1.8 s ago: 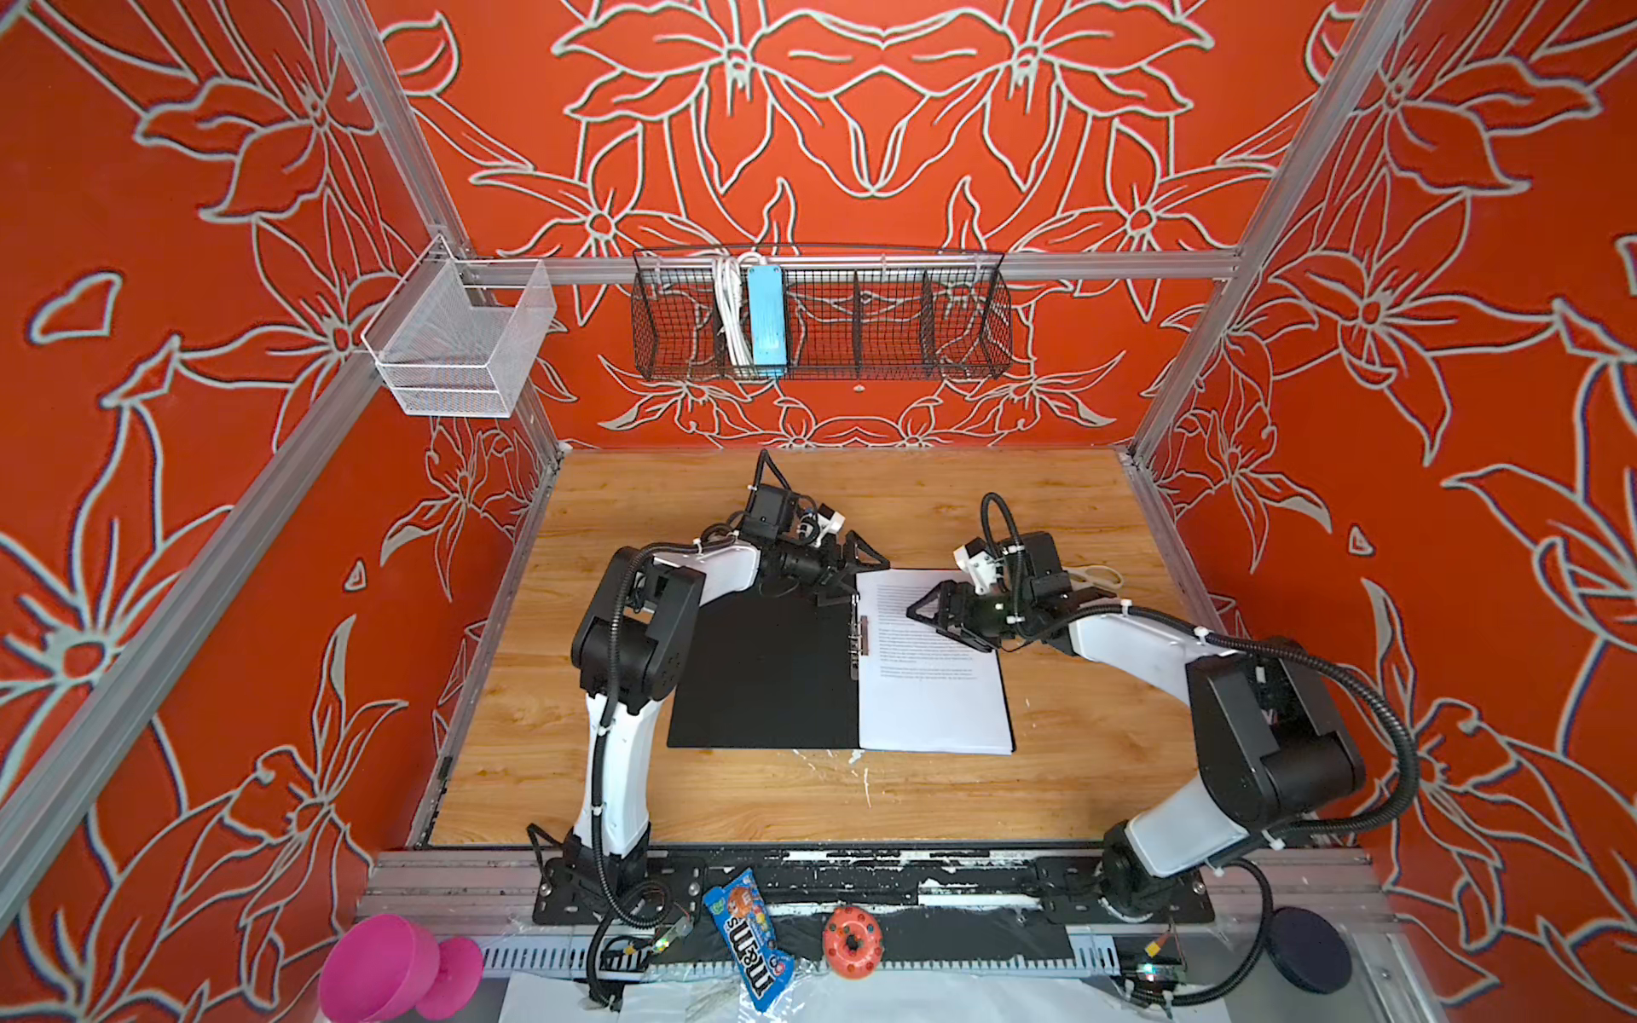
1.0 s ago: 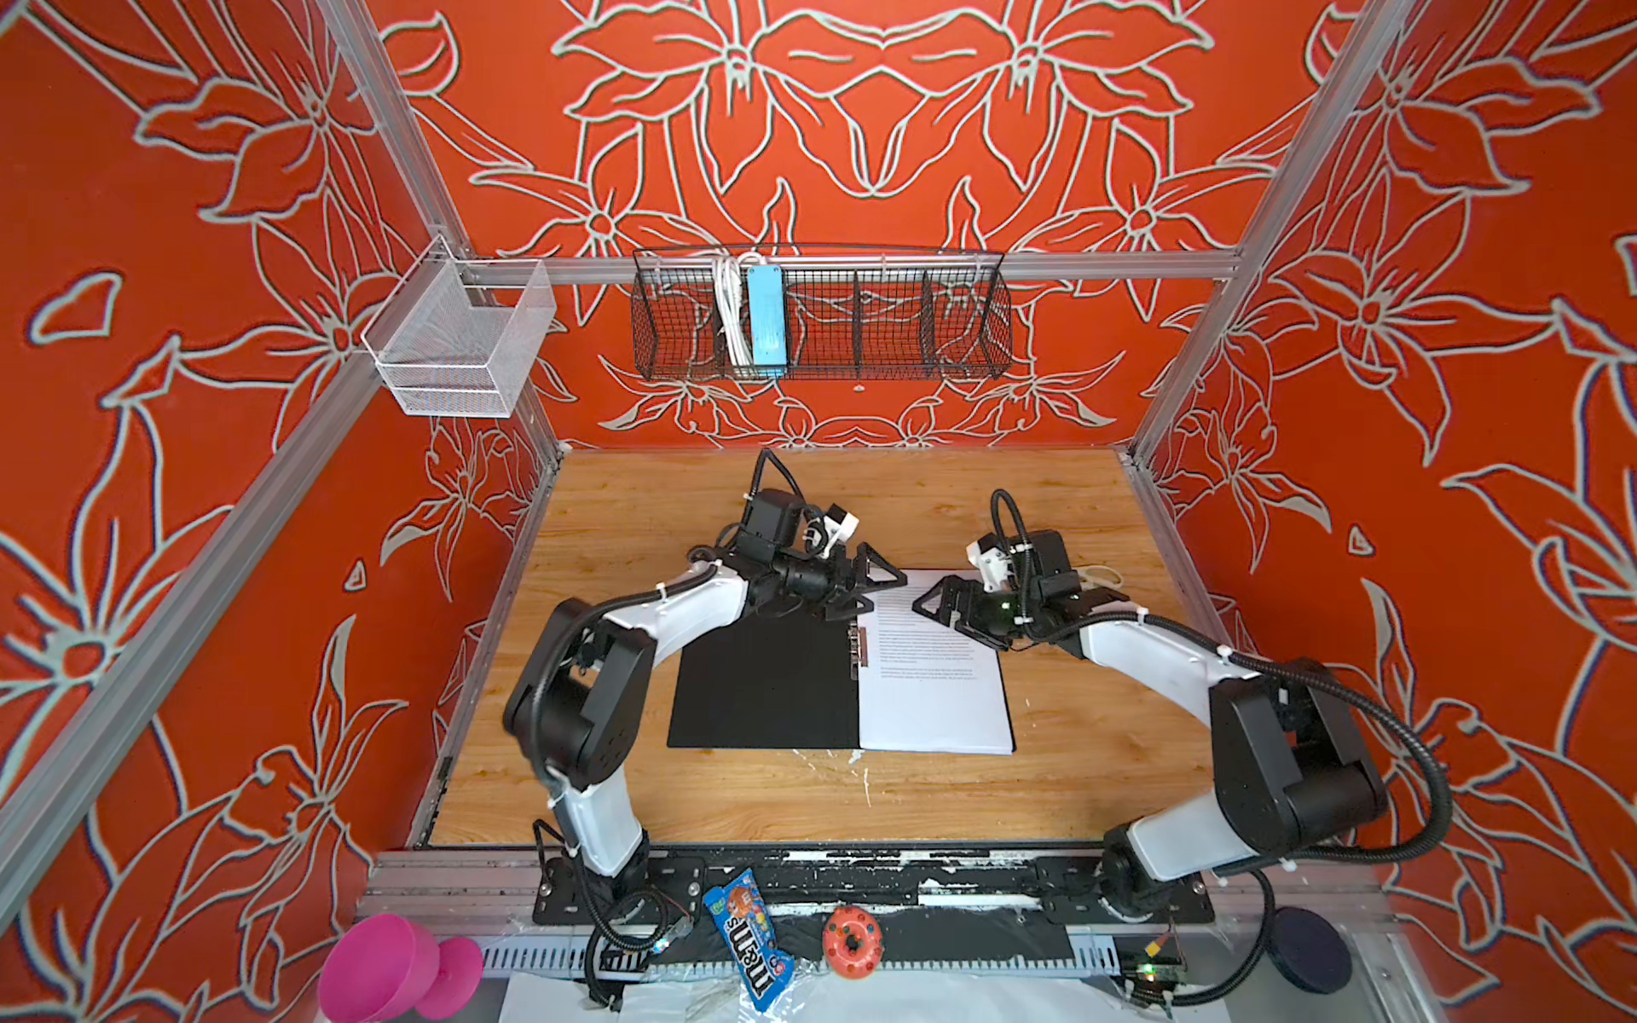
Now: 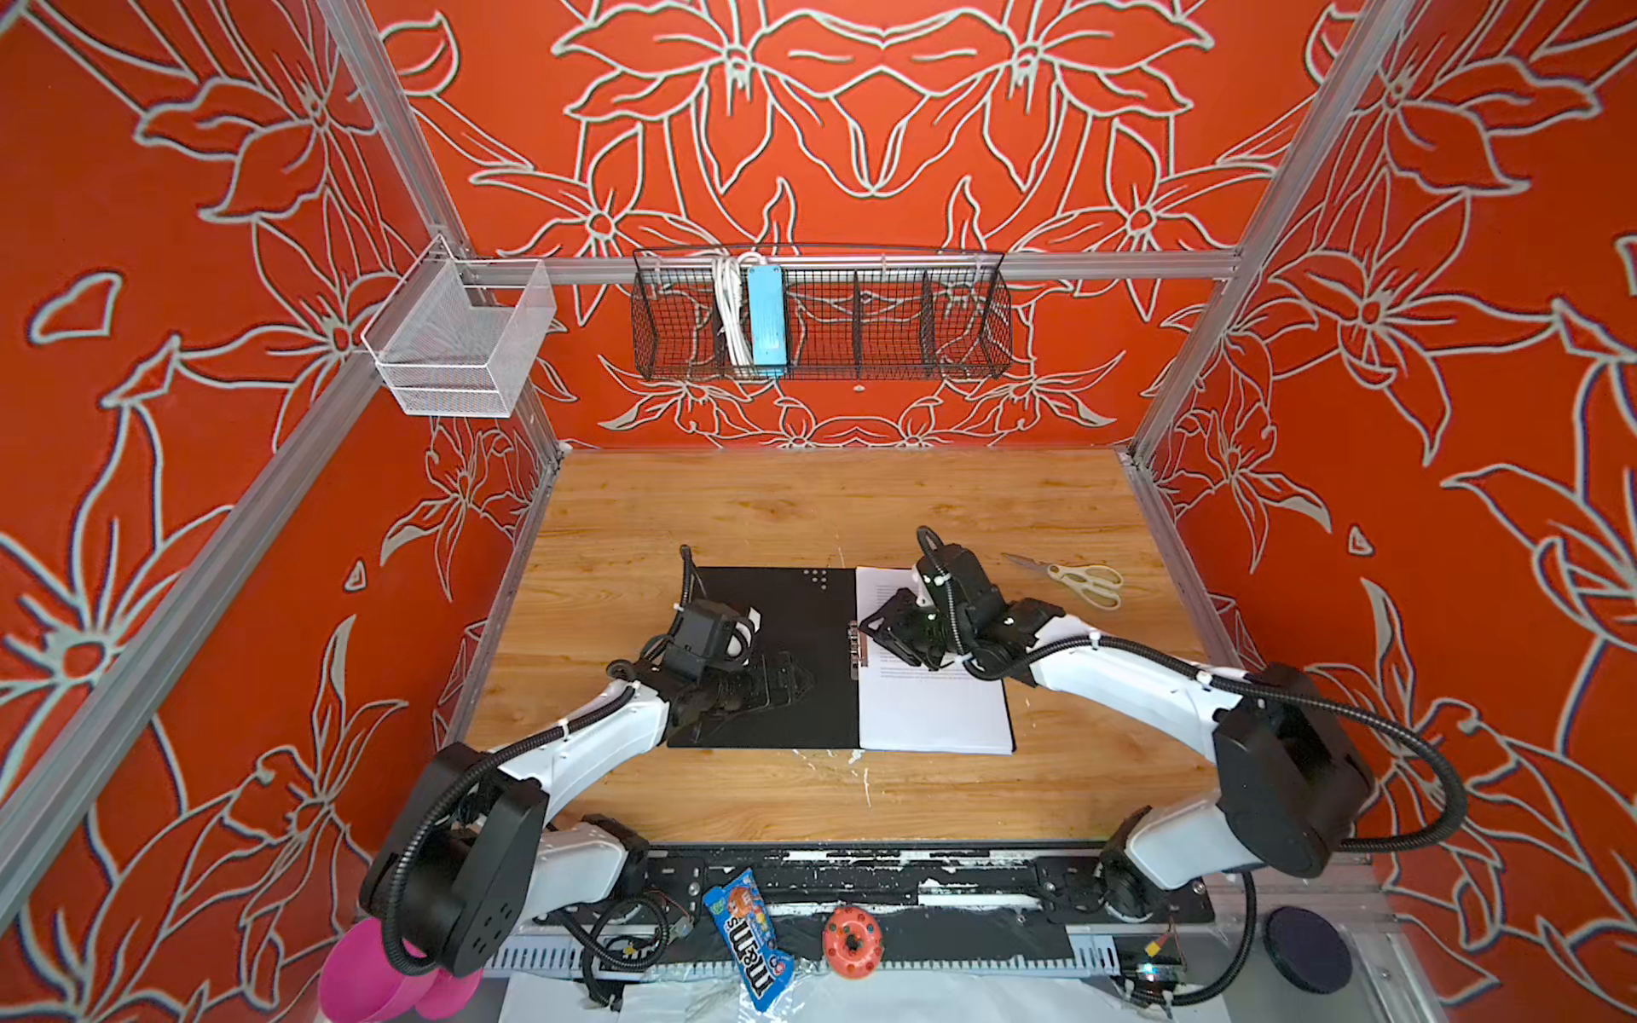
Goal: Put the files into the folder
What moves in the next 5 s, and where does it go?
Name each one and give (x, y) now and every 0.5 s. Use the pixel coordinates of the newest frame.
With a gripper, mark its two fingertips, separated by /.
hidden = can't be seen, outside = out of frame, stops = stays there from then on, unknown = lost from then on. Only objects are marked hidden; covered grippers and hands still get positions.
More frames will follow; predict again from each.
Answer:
white printed paper sheets: (931, 662) (931, 662) (931, 662) (931, 662) (931, 662) (931, 662) (931, 662) (931, 662) (921, 632) stops
robot's right gripper: (861, 626)/(874, 637) (851, 624)/(860, 632) (850, 630)/(855, 634) (850, 630)/(854, 634) (849, 632)/(854, 637) (848, 631)/(852, 636) (845, 632)/(851, 638) (845, 631)/(849, 635) (849, 622)/(850, 624) (853, 609)/(854, 610) (866, 634)/(867, 635)

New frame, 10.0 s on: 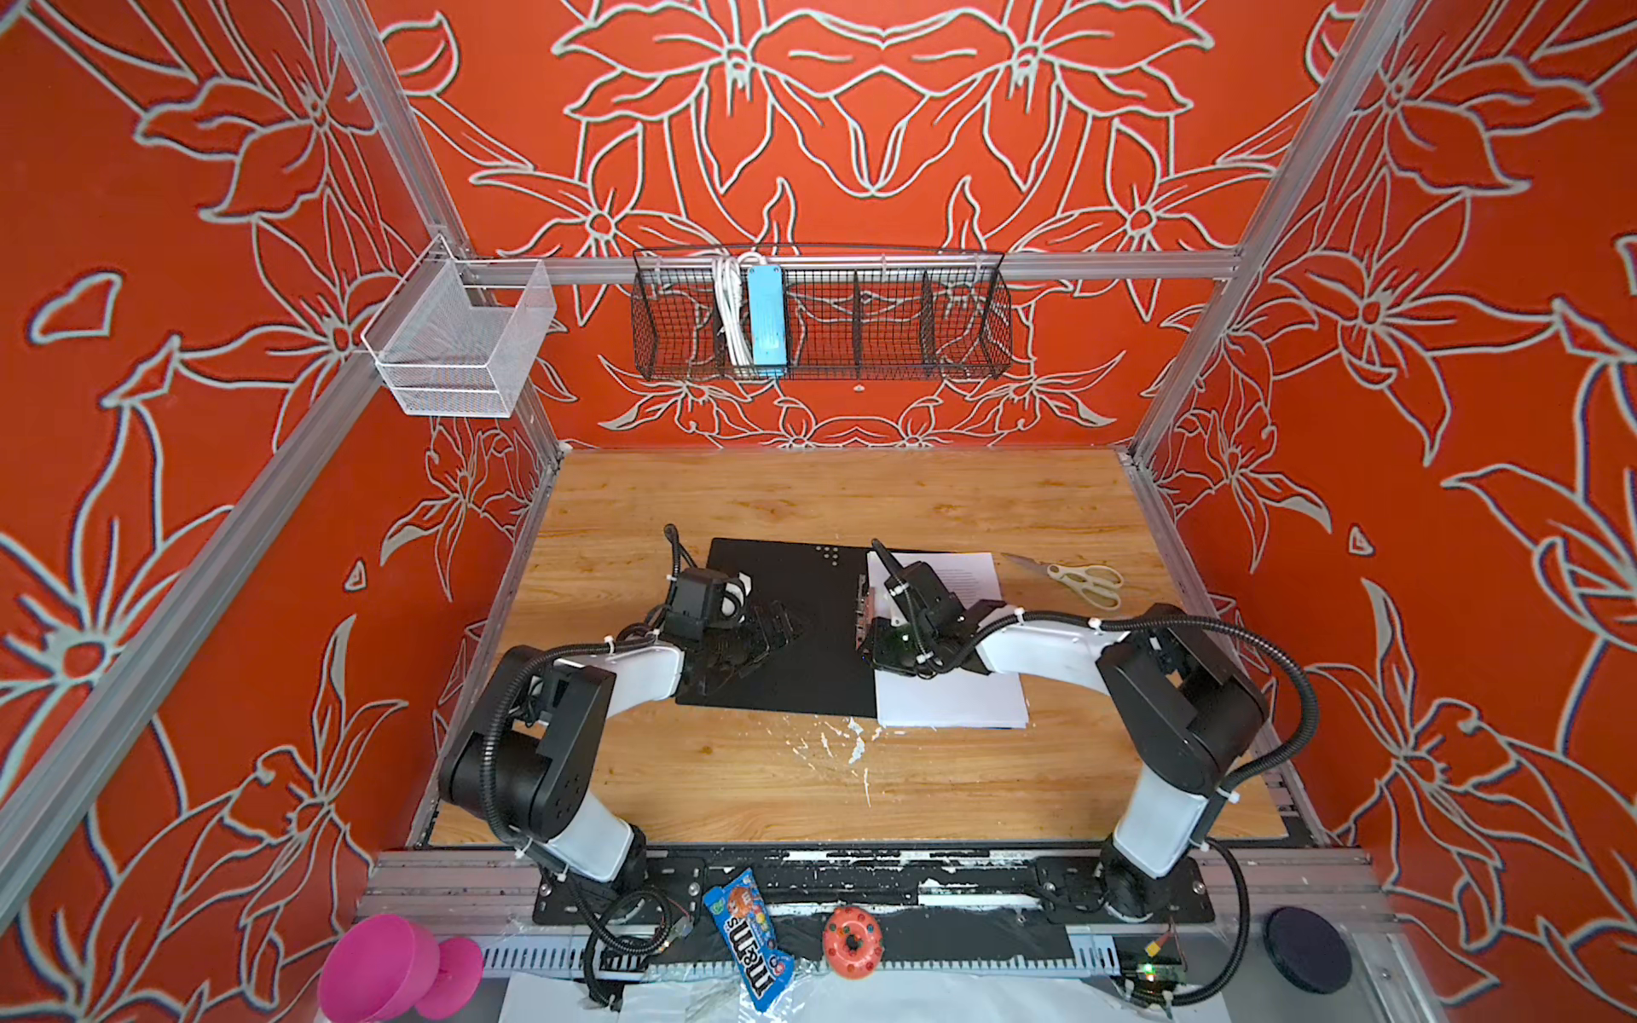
robot's right gripper: (858, 654)/(873, 658) (859, 615)/(892, 623) (984, 624)/(1028, 655) (967, 613)/(1004, 644) (966, 617)/(1007, 646) (886, 568)/(931, 578) (828, 571)/(866, 576) stops

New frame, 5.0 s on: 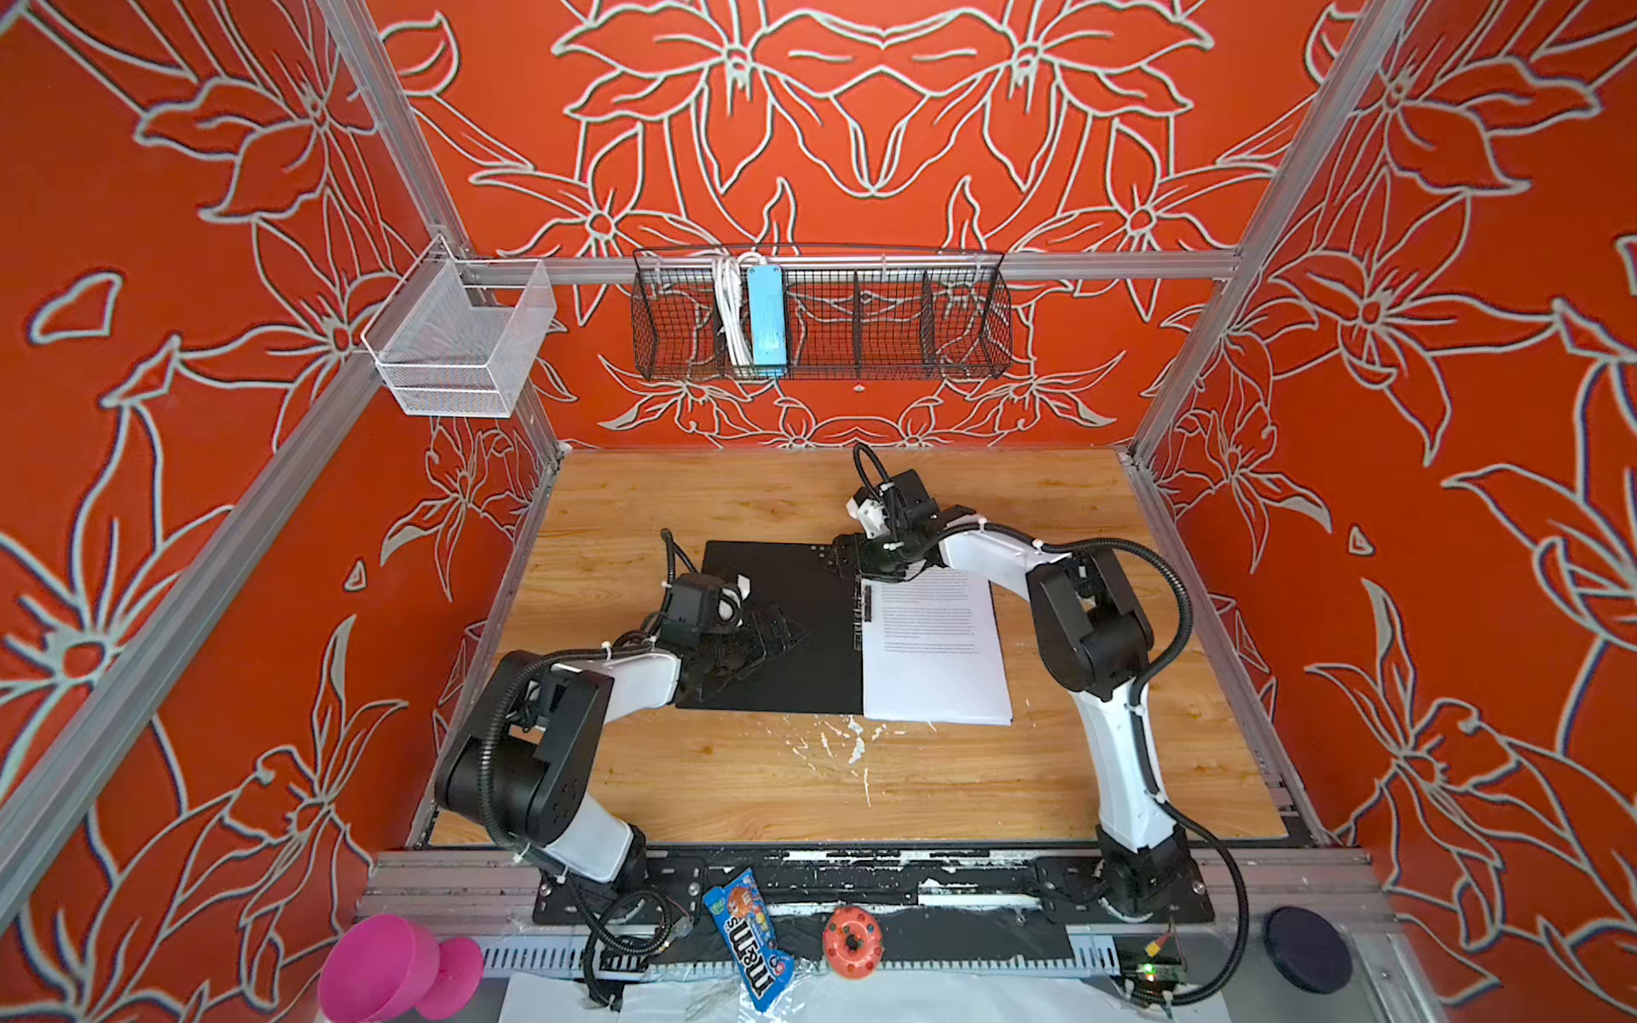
white printed paper sheets: (931, 634) (931, 634) (931, 634) (946, 630) (960, 625) stops
robot's left gripper: (767, 661)/(806, 636) (767, 662)/(806, 638) (768, 662)/(806, 637) (777, 667)/(813, 642) (802, 666)/(834, 641) stops
robot's right gripper: (820, 569)/(855, 573) (814, 561)/(846, 566) (844, 558)/(875, 564) (875, 601)/(891, 611) (883, 591)/(895, 601) (879, 584)/(887, 591) (881, 590)/(887, 595) (883, 596)/(887, 600) (884, 601)/(888, 605) stops

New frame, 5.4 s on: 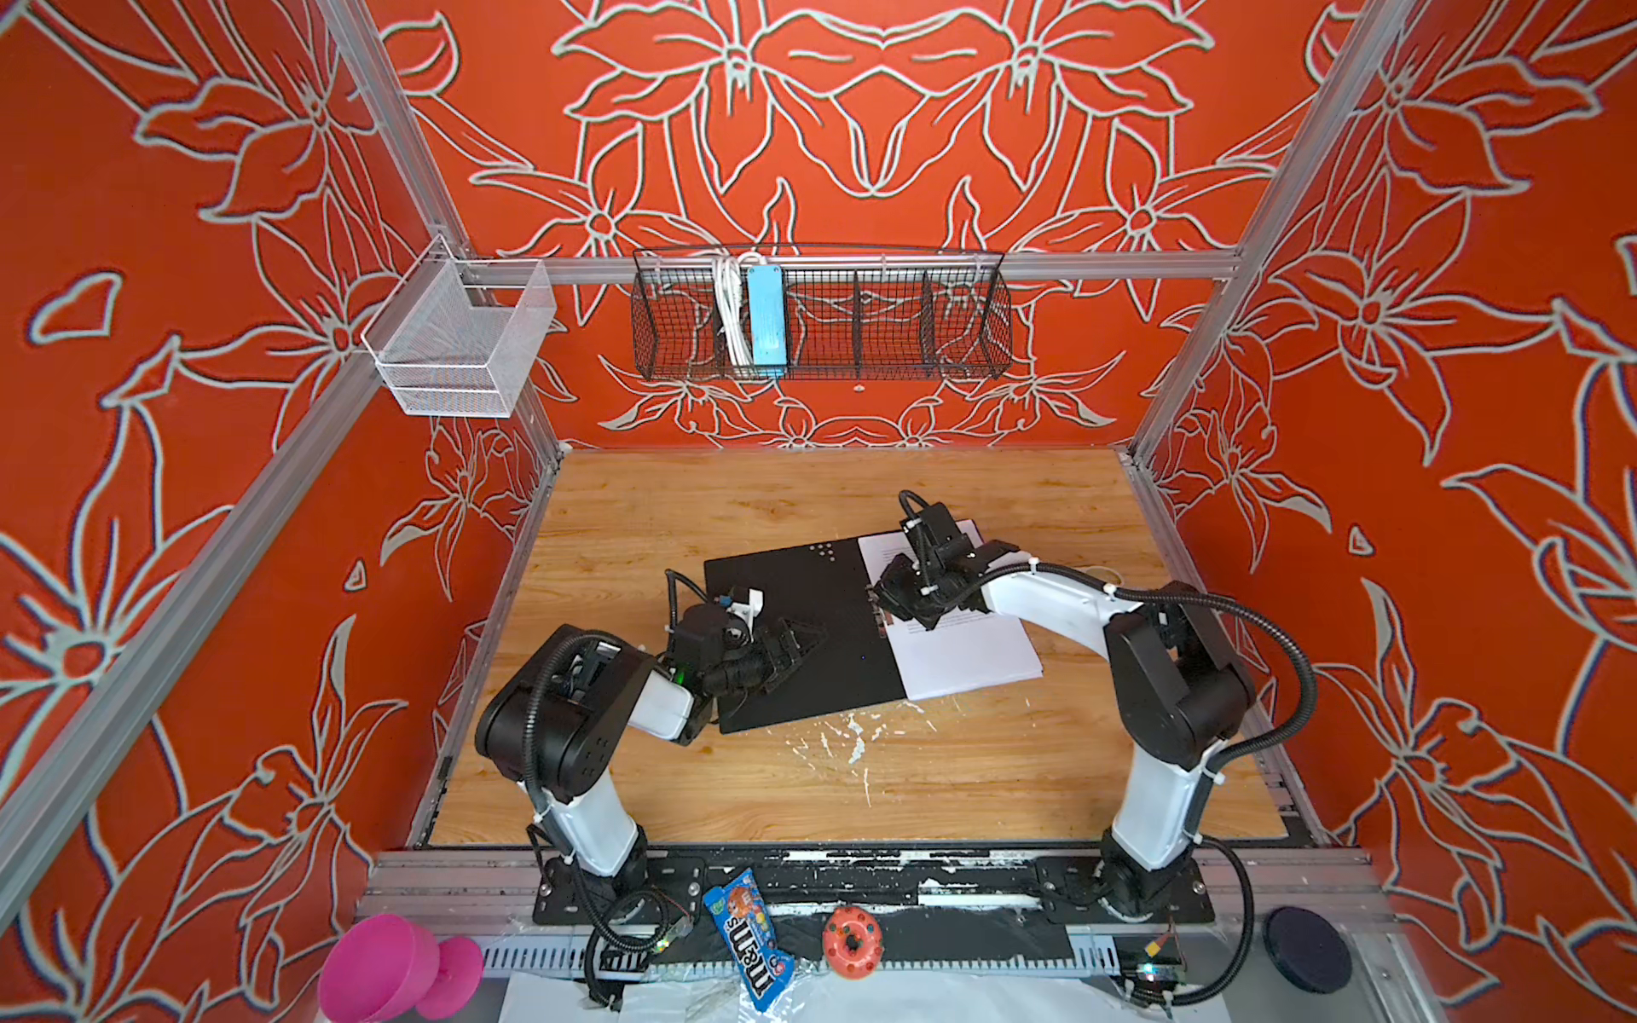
robot's left gripper: (796, 669)/(823, 643) (785, 674)/(814, 644) (780, 671)/(809, 641) (777, 667)/(807, 635) (774, 663)/(807, 631) (777, 658)/(811, 627) (777, 657)/(812, 627) (777, 656)/(812, 626) (777, 655)/(812, 625) (759, 664)/(804, 634) (688, 653)/(732, 616)
robot's right gripper: (880, 603)/(880, 604) (879, 622)/(879, 623) (884, 631)/(885, 632) (884, 633)/(885, 634) (876, 626)/(877, 627) (873, 622)/(874, 622) (874, 626)/(875, 627) (868, 631)/(875, 634) (860, 632)/(879, 643) (898, 607)/(947, 625) (970, 597)/(1018, 624)

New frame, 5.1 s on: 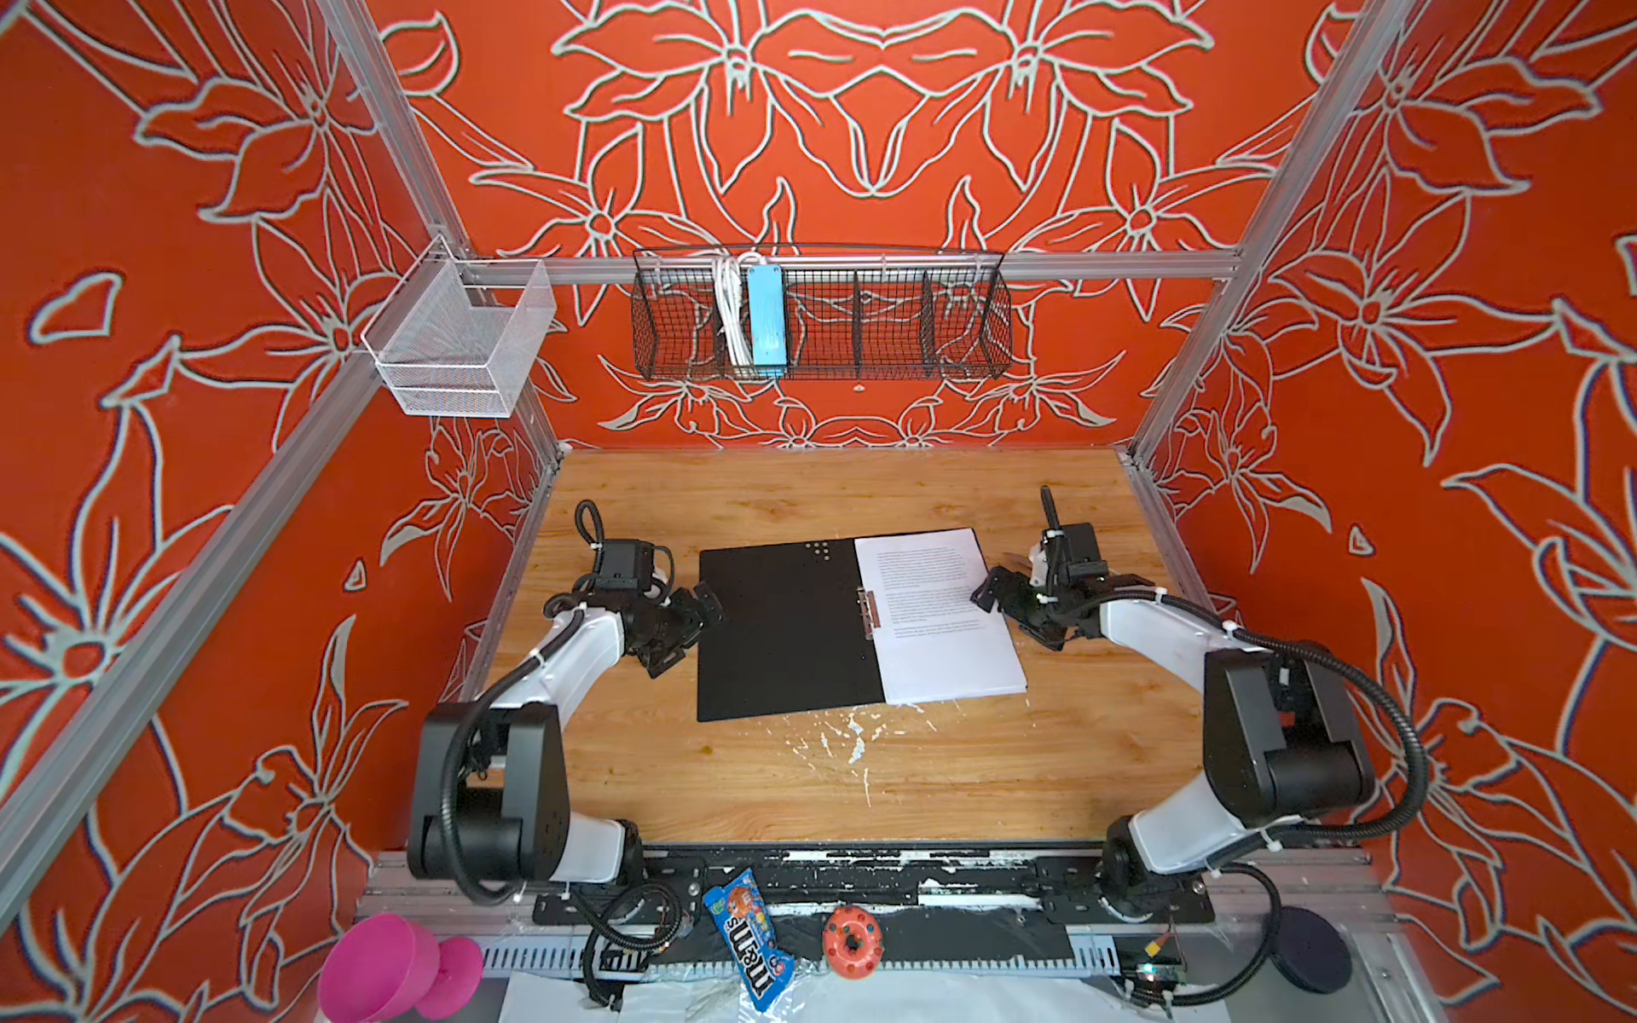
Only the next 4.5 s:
white folder with black interior: (854, 624) (854, 624) (852, 614) (862, 588) (873, 584) (883, 597) stops
robot's left gripper: (686, 651)/(730, 614) (685, 645)/(732, 613) (701, 628)/(743, 594) (727, 561)/(762, 528) (865, 549)/(906, 528) (912, 574)/(956, 555) (627, 594)/(685, 564) (593, 642)/(655, 616) (610, 619)/(671, 605) (615, 615)/(675, 603)
robot's right gripper: (972, 598)/(1019, 625) (967, 607)/(1011, 634) (962, 590)/(1001, 616) (967, 586)/(1008, 610) (930, 596)/(968, 623) (1035, 566)/(1075, 606) (1054, 575)/(1110, 598) (1067, 570)/(1130, 586) (1065, 576)/(1129, 588) (1040, 602)/(1100, 607)

